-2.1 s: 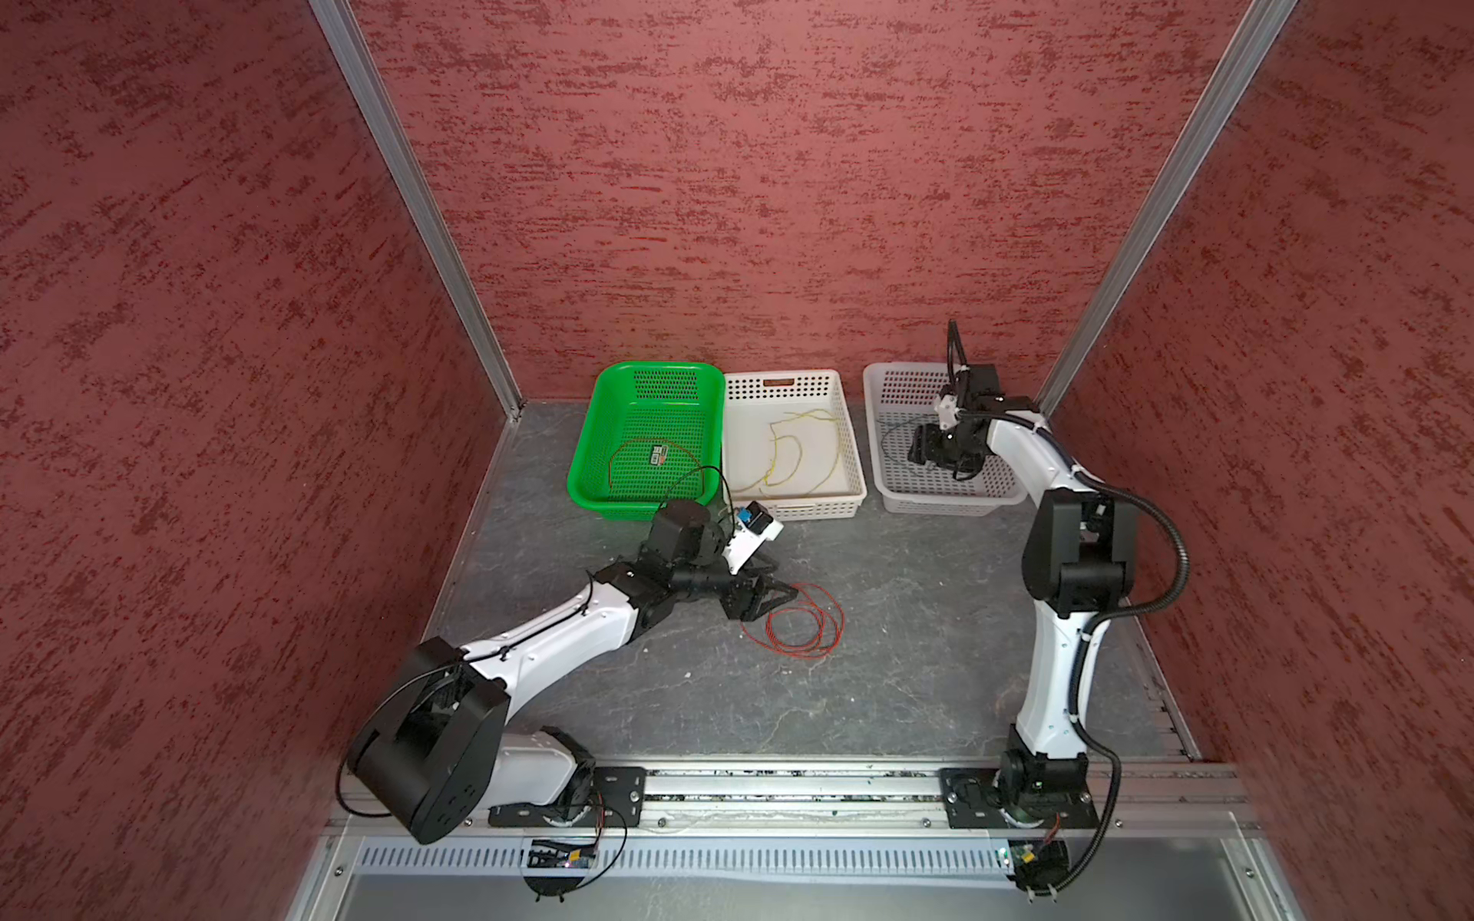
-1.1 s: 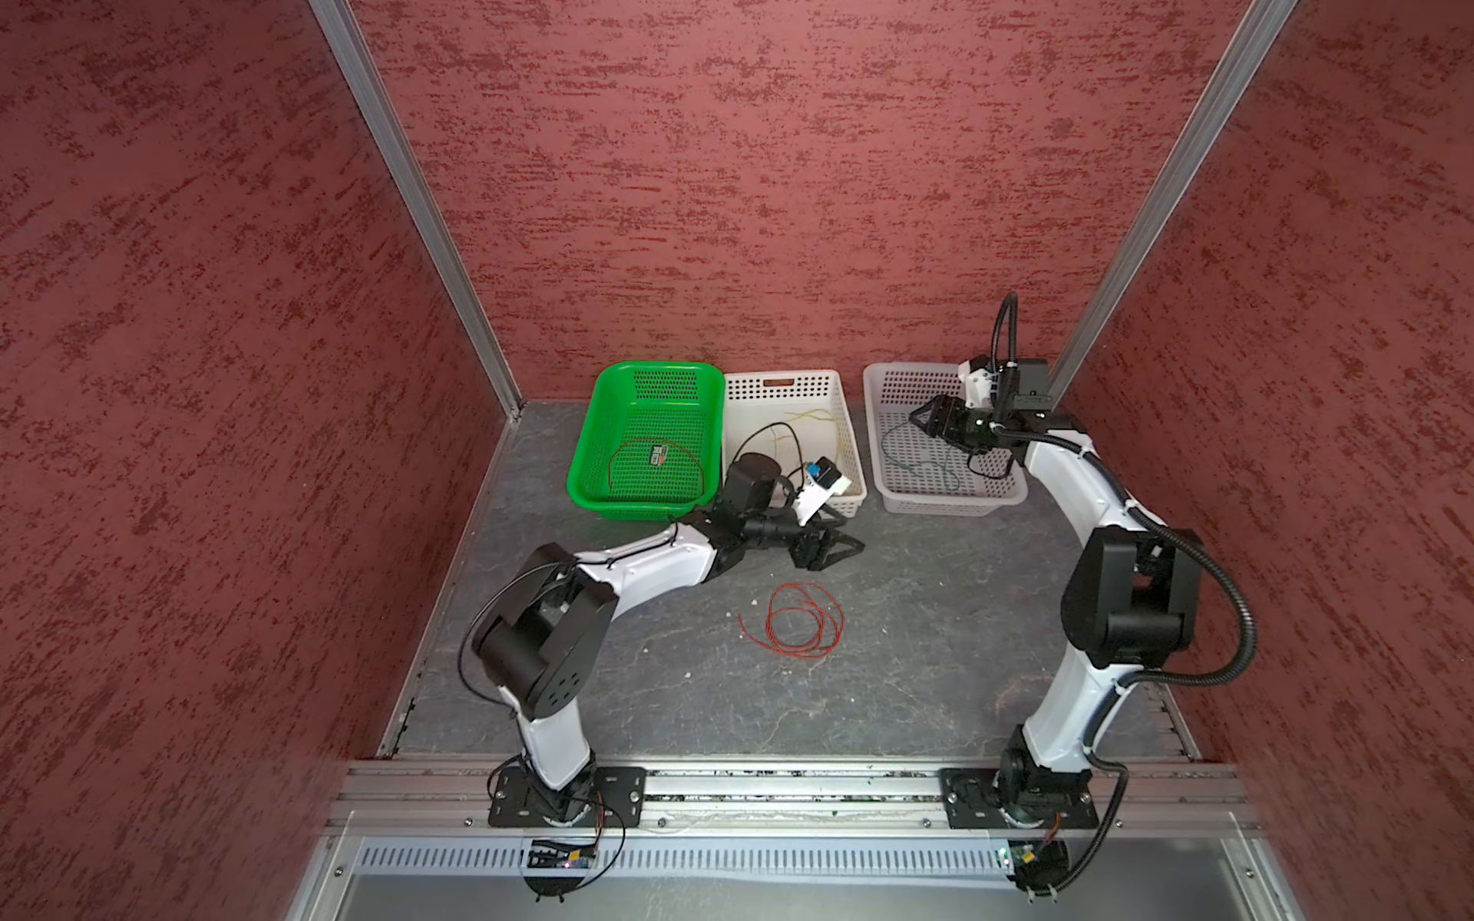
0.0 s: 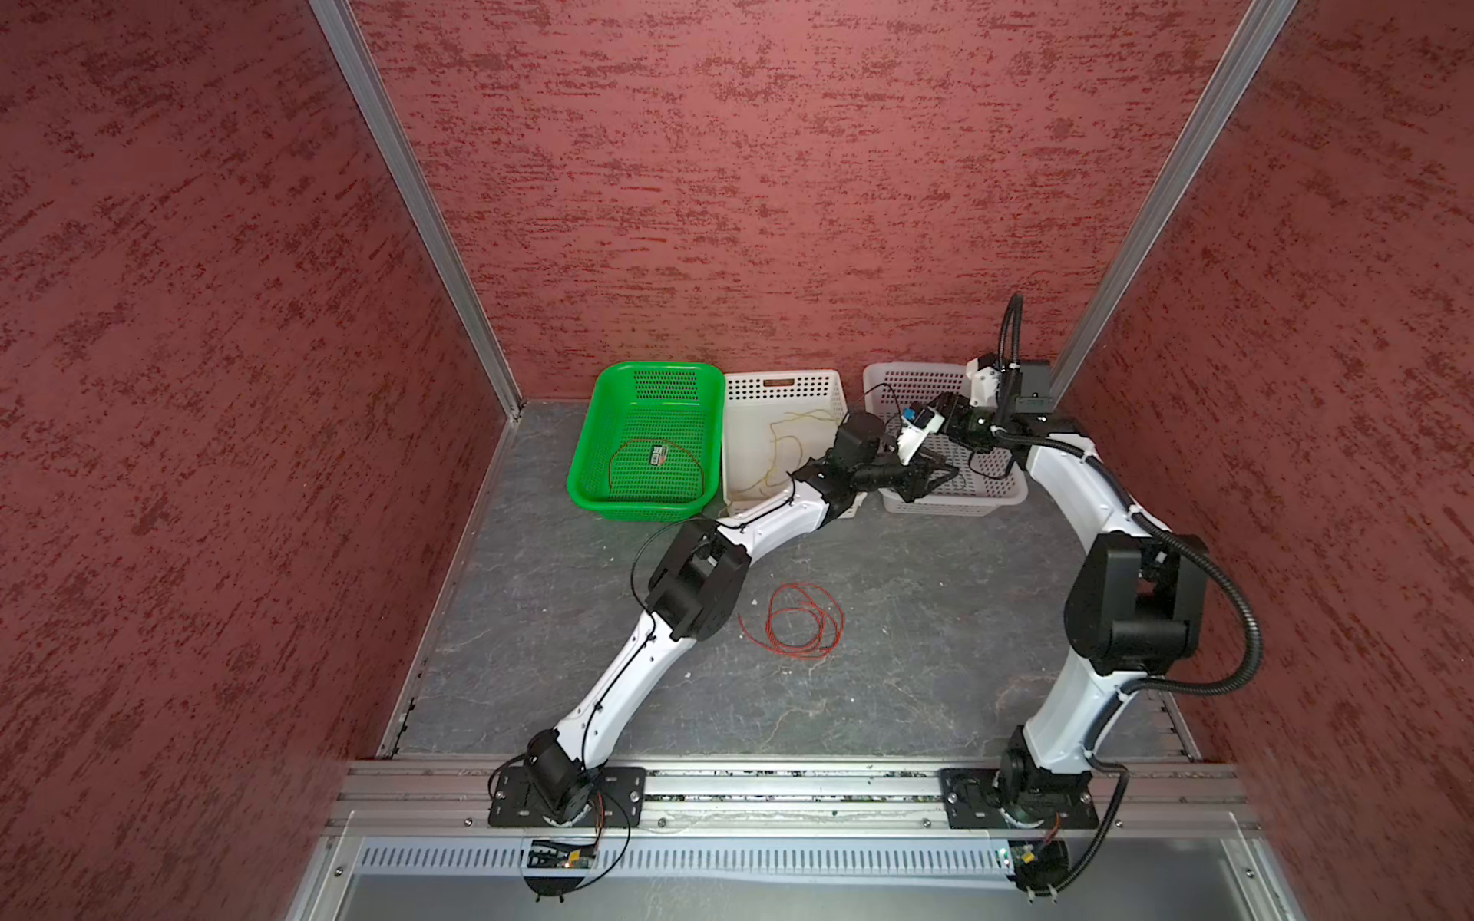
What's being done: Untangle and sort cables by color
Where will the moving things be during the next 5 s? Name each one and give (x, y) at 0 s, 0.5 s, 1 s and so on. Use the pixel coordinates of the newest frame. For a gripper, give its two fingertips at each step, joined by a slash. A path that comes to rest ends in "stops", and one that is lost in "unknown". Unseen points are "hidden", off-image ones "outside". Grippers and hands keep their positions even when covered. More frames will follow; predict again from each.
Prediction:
robot's left gripper: (948, 460)/(959, 471) (945, 450)/(959, 463) (949, 447)/(956, 453) (949, 449)/(950, 449) (920, 452)/(921, 452) (917, 440)/(939, 455) (899, 442)/(937, 471) (819, 453)/(861, 495) (758, 531)/(804, 570) (734, 602)/(775, 631) (733, 619)/(772, 648)
robot's right gripper: (919, 412)/(945, 424) (918, 409)/(943, 421) (917, 411)/(940, 424) (914, 411)/(937, 424) (928, 411)/(956, 424) (944, 407)/(976, 420) (948, 415)/(980, 426) (926, 470)/(957, 477) (844, 545)/(873, 542) (825, 569)/(851, 564) (813, 632)/(835, 625)

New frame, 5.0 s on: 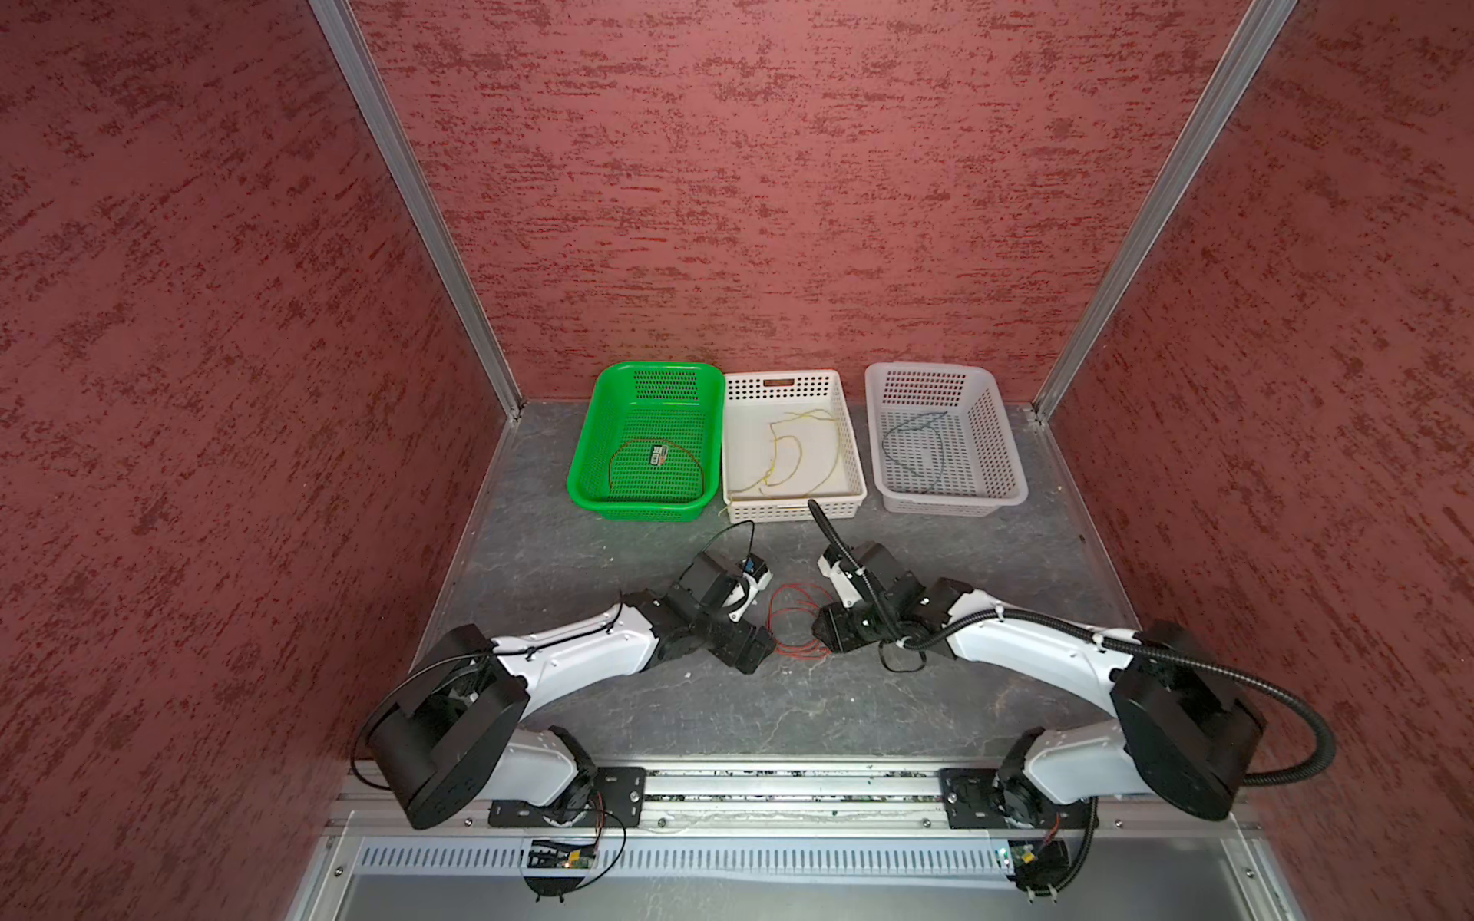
red cable: (801, 615) (801, 615) (801, 615) (802, 615) (804, 617) (804, 614) (804, 610) (803, 609) (798, 606) (782, 604) (760, 589)
robot's left gripper: (733, 619)/(772, 648) (729, 608)/(768, 636) (726, 606)/(765, 633) (727, 604)/(766, 632) (731, 605)/(769, 633) (762, 612)/(795, 649) (796, 593)/(824, 632) (802, 583)/(814, 597) (802, 577)/(803, 577) (791, 572)/(791, 573) (778, 550)/(778, 551)
robot's right gripper: (813, 632)/(835, 625) (815, 647)/(836, 631) (812, 656)/(831, 636) (818, 646)/(828, 635) (816, 637)/(817, 635) (801, 606)/(802, 606) (792, 573)/(793, 573) (785, 571)/(785, 571) (792, 578)/(811, 564) (806, 576)/(826, 560) (772, 584)/(785, 564)

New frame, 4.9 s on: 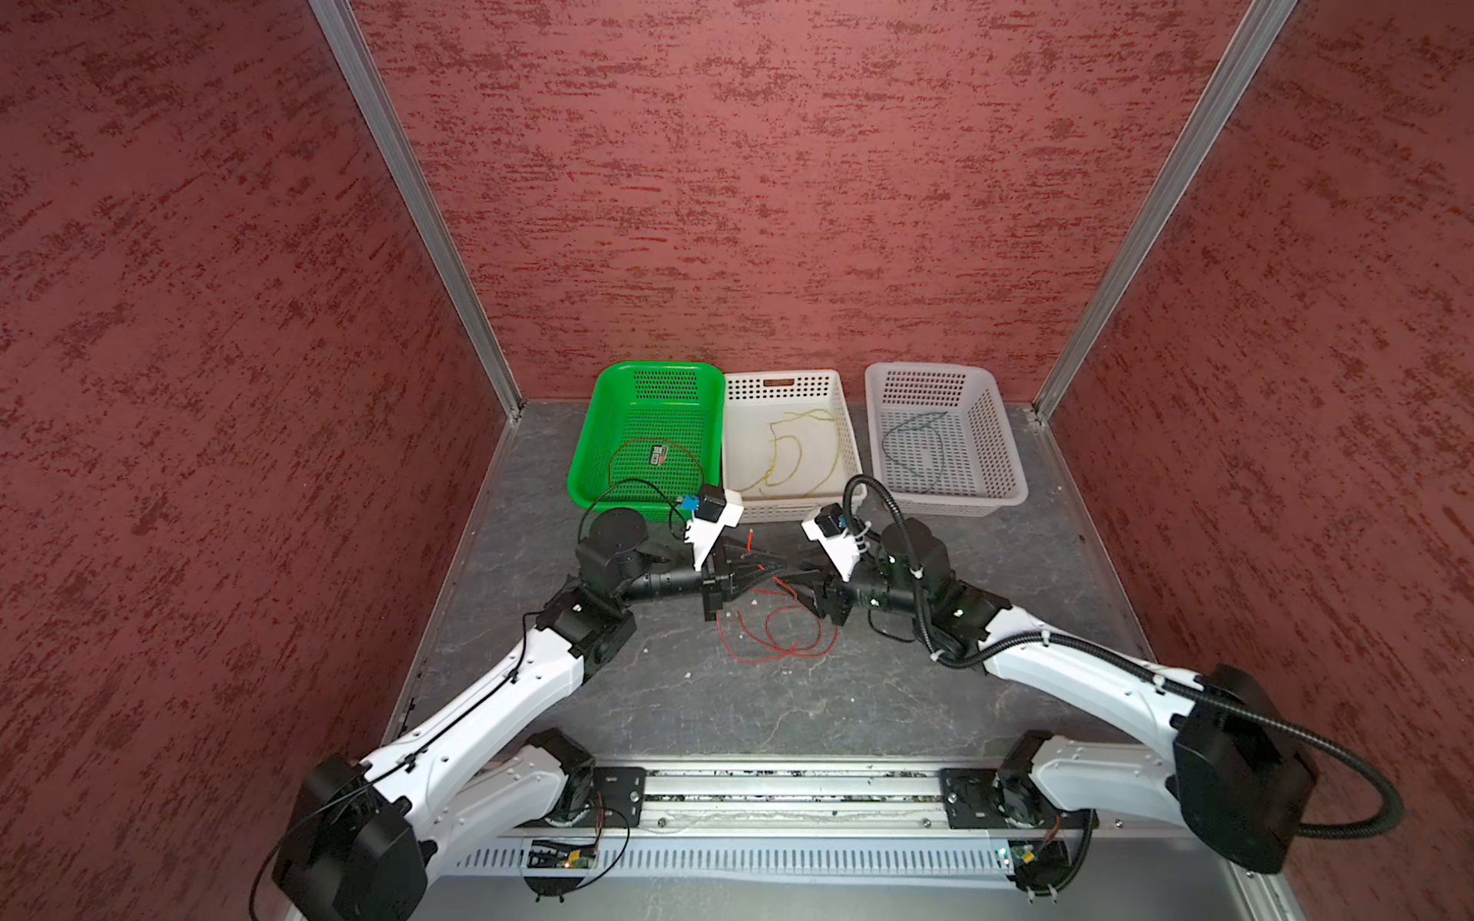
red cable: (767, 606) (732, 523) (647, 458) (659, 460) stops
robot's left gripper: (784, 562)/(785, 563) (729, 463)/(729, 464) (646, 380)/(646, 381) (657, 372)/(658, 372) (641, 390)/(685, 401) (699, 438)/(751, 470) (705, 549)/(753, 582) (708, 552)/(756, 583) (709, 551)/(756, 583) (708, 550)/(756, 582) (722, 555)/(767, 590)
robot's right gripper: (777, 581)/(790, 561) (775, 586)/(786, 567) (794, 598)/(807, 582) (800, 598)/(814, 583) (807, 608)/(824, 595) (809, 601)/(828, 589) (826, 619)/(841, 613) (831, 627)/(841, 624) stops

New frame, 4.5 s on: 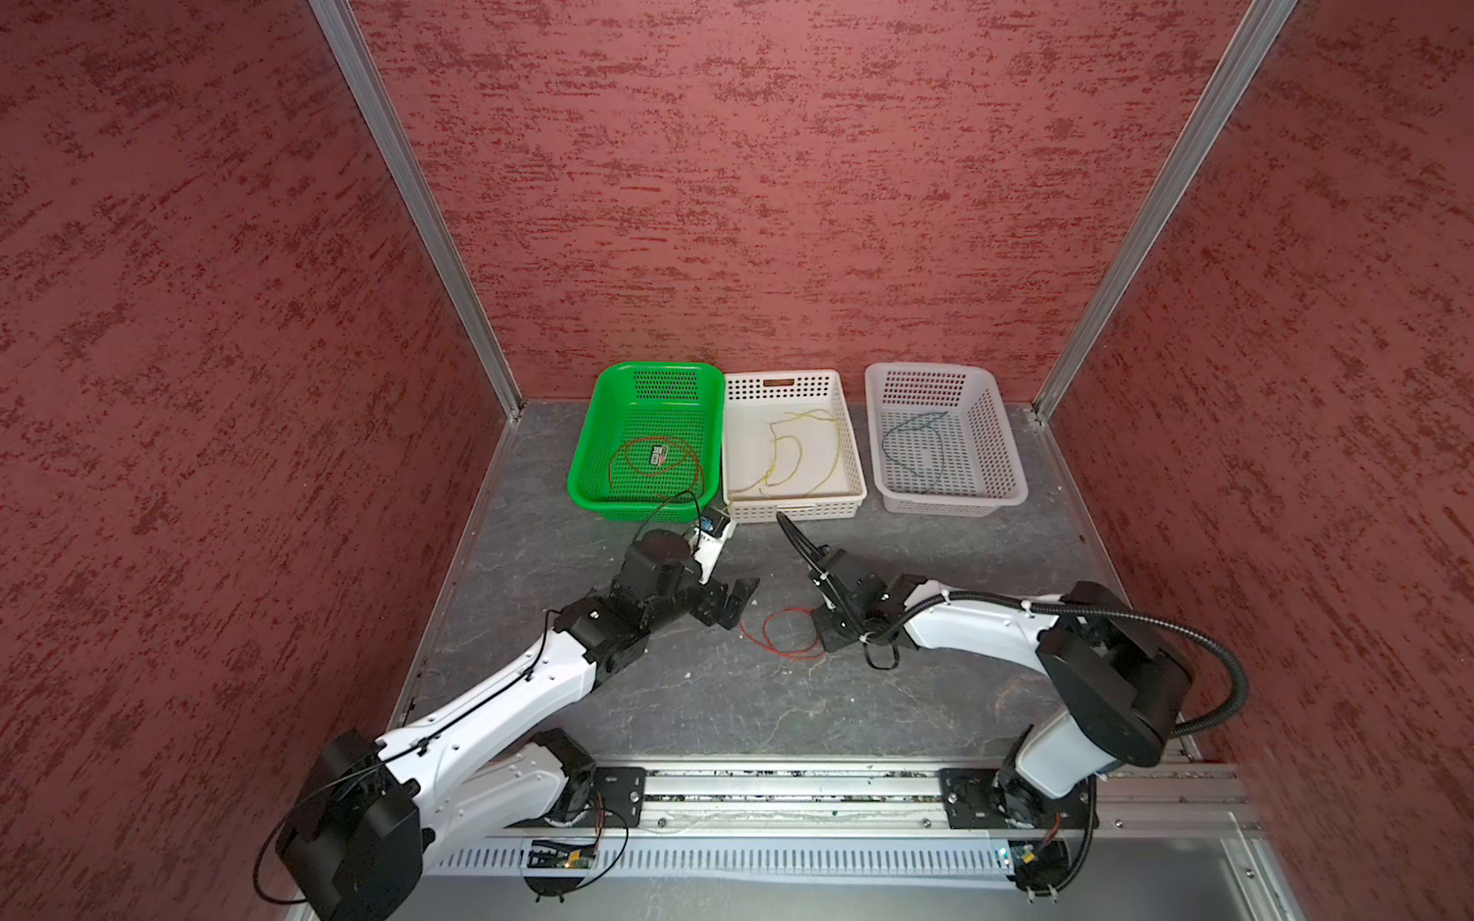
red cable: (785, 633) (788, 621) (790, 609) (791, 599) (785, 599) (785, 599) (789, 595) (786, 583) (781, 563) (755, 518) (721, 476)
robot's left gripper: (708, 550)/(756, 582) (722, 555)/(767, 590) (754, 570)/(791, 601) (774, 566)/(798, 586) (794, 554)/(807, 564) (803, 561)/(803, 561) (806, 559)/(806, 559) (808, 540)/(809, 541) (776, 499)/(776, 500) (707, 456)/(708, 457) (642, 393)/(642, 393)
robot's right gripper: (827, 625)/(829, 625) (836, 627)/(836, 627) (832, 591)/(832, 590) (824, 572)/(824, 572) (815, 571)/(816, 571) (814, 568)/(814, 568) (796, 582)/(816, 570) (791, 574)/(795, 571) stops

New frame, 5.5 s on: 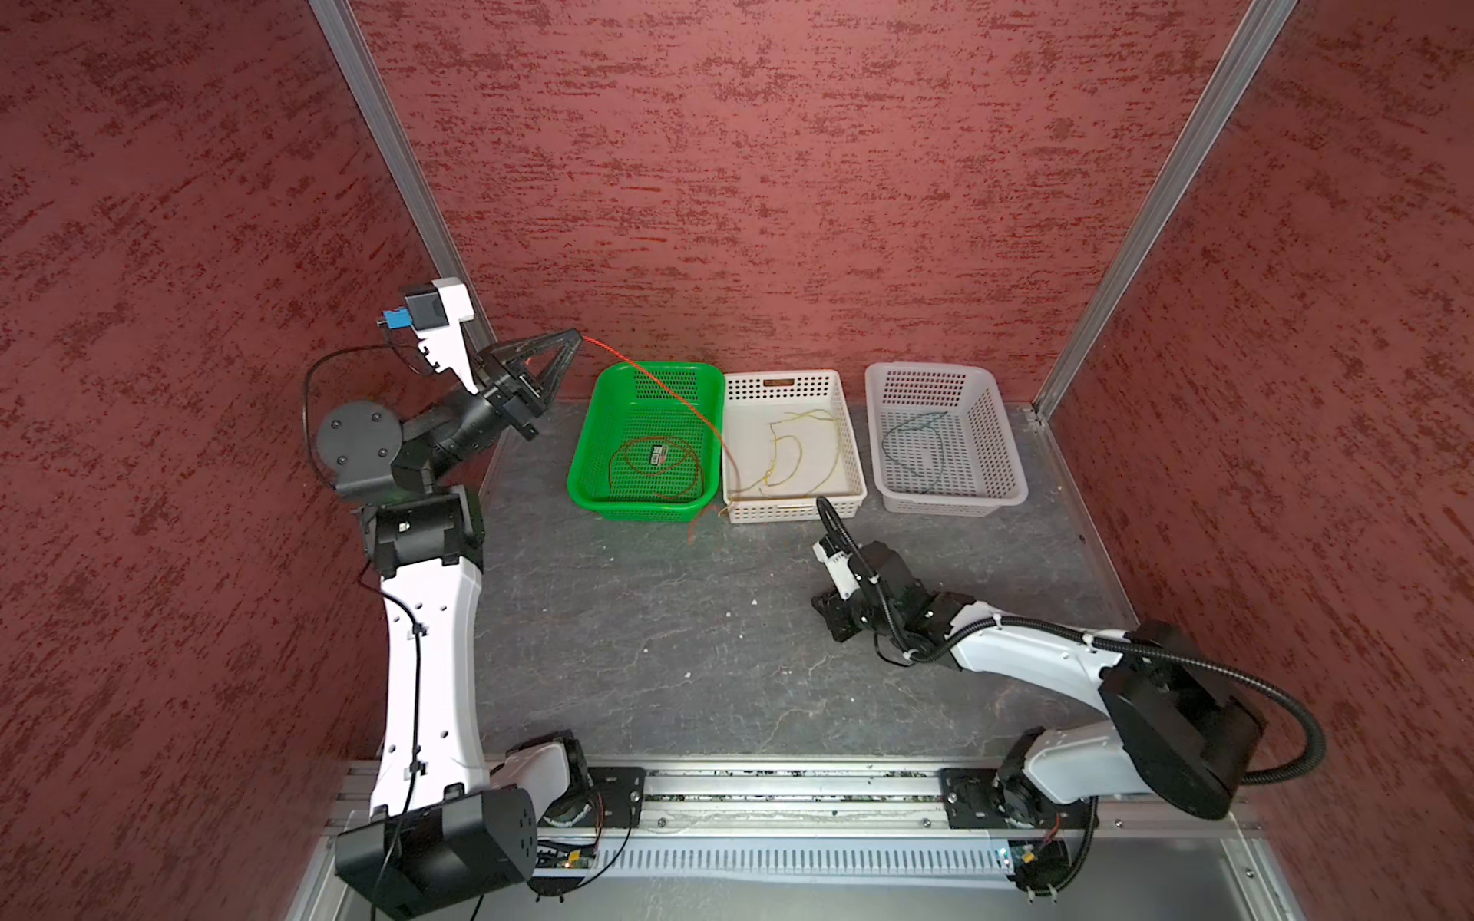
red cable: (684, 426) (590, 449) (610, 403) (648, 423) (659, 446) (660, 459) stops
robot's left gripper: (574, 333)/(575, 334) (563, 325)/(564, 325) (559, 298)/(560, 298) (602, 314)/(603, 315) (642, 337)/(643, 337) (633, 382)/(647, 382) (620, 402)/(668, 399) (596, 479)/(653, 481) (568, 535)/(619, 526) (586, 516)/(638, 515) (583, 513)/(635, 513)
robot's right gripper: (812, 602)/(821, 597) (827, 602)/(834, 598) (833, 595)/(840, 591) (834, 595)/(842, 591) (839, 592)/(846, 589) (834, 588)/(852, 581) (818, 577)/(865, 557) (874, 523)/(930, 517) (940, 531)/(999, 535) (977, 514)/(1035, 528) (972, 514)/(1029, 527)

